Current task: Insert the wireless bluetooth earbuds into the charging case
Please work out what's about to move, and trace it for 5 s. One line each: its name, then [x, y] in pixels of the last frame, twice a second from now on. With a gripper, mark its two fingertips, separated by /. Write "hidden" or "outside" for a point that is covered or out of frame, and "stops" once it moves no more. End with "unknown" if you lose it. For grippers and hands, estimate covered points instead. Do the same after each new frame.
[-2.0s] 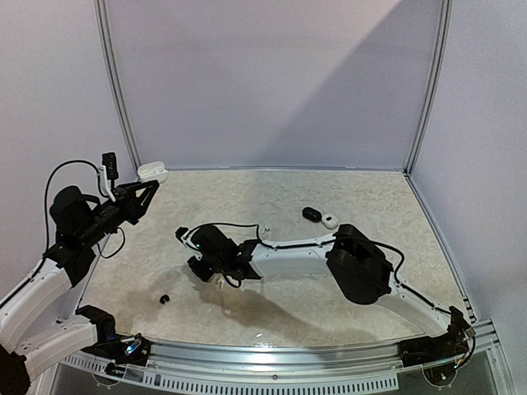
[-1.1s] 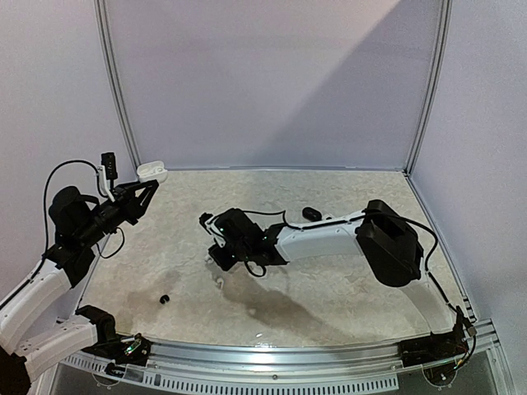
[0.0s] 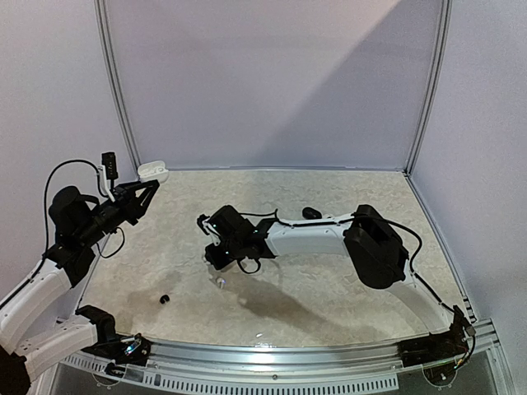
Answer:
white charging case: [153, 172] [153, 172] [153, 172] [153, 172] [153, 172] [164, 178] [182, 186] [192, 195] [195, 203] stops
white clip earbud: [207, 259] [204, 260] [203, 261] [201, 262] [200, 262] [216, 234] [198, 183] [185, 175] [182, 196] stops
robot's left gripper: [152, 181]/[156, 182] [152, 181]/[156, 182] [152, 181]/[156, 182] [152, 181]/[156, 182] [152, 181]/[156, 182] [161, 185]/[164, 189] [182, 191]/[182, 198] [192, 202]/[190, 211] [193, 207]/[191, 216] stops
robot's right gripper: [207, 258]/[213, 254] [204, 259]/[208, 256] [204, 261]/[209, 258] [203, 261]/[208, 258] [203, 263]/[205, 262] [216, 248]/[218, 247] [213, 151]/[214, 150] [181, 194]/[182, 192] [182, 199]/[183, 197] stops

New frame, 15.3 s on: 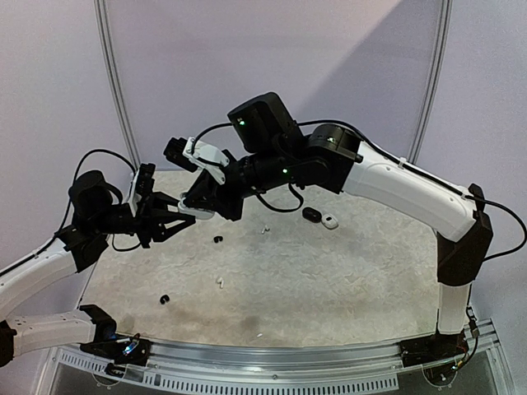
white charging case: [197, 206] [197, 206] [197, 206] [194, 197] [189, 183] [190, 180] [198, 198] [200, 206] [201, 208] [204, 211] [205, 213]
white clip earbud: [184, 201] [184, 199] [183, 192] [184, 179] [191, 165] [197, 164] [277, 145] hidden [344, 276] [337, 276] [337, 276]
robot's left gripper: [195, 210]/[194, 219] [195, 211]/[193, 220] [194, 211]/[193, 221] [190, 201]/[191, 210] [187, 188]/[193, 196] [187, 183]/[194, 191] [196, 201]/[200, 211] [199, 209]/[202, 220] [199, 211]/[202, 222] [202, 214]/[205, 225] [204, 216]/[206, 226]
robot's right gripper: [187, 203]/[188, 199] [188, 200]/[188, 199] [187, 189]/[188, 188] [186, 176]/[186, 175] [198, 155]/[199, 155] [199, 166]/[200, 166] [280, 148]/[282, 148] [341, 249]/[342, 248] [342, 274]/[342, 274] [328, 277]/[335, 275] [314, 270]/[323, 268]

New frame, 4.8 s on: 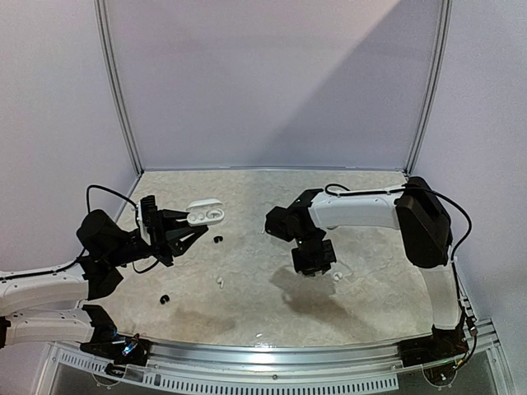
white clip earbud: [337, 276] [337, 276] [337, 276] [337, 276] [337, 276] [338, 279] [339, 281] [339, 282] [340, 282] [339, 278] [329, 263]
robot's right gripper: [316, 274]/[323, 272] [332, 261]/[341, 259] [336, 271]/[342, 269] [338, 267]/[343, 265] [338, 272]/[342, 270] [336, 276]/[341, 275] [339, 280]/[343, 279] [339, 281]/[343, 280] [340, 279]/[342, 278] [339, 272]/[340, 272] [333, 258]/[333, 258]

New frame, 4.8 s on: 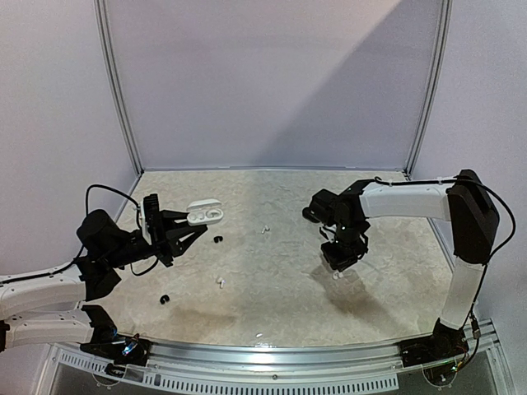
white charging case: [204, 212] [201, 201] [198, 188] [196, 180] [197, 181] [198, 181] [198, 182] [199, 184] [203, 191] [211, 211] [211, 213]
white clip earbud: [338, 275] [288, 235] [222, 194] [183, 171] [186, 178] [189, 182] [190, 185] [190, 187] [194, 195] [203, 214] hidden
robot's left gripper: [202, 216]/[205, 226] [199, 205]/[204, 213] [200, 189]/[205, 195] [198, 186]/[203, 192] [198, 185]/[203, 192] [198, 186]/[203, 193] [198, 187]/[203, 194] [200, 190]/[205, 197] [200, 192]/[205, 199] [208, 212]/[211, 223] [209, 211]/[212, 220]
robot's right gripper: [339, 269]/[339, 269] [286, 194]/[286, 194] [203, 151]/[203, 151] [188, 161]/[189, 161] [191, 173]/[191, 173] [197, 178]/[197, 178] [199, 182]/[199, 182] [197, 188]/[202, 184] [199, 172]/[208, 165] [201, 174]/[214, 166] [223, 190]/[237, 182]

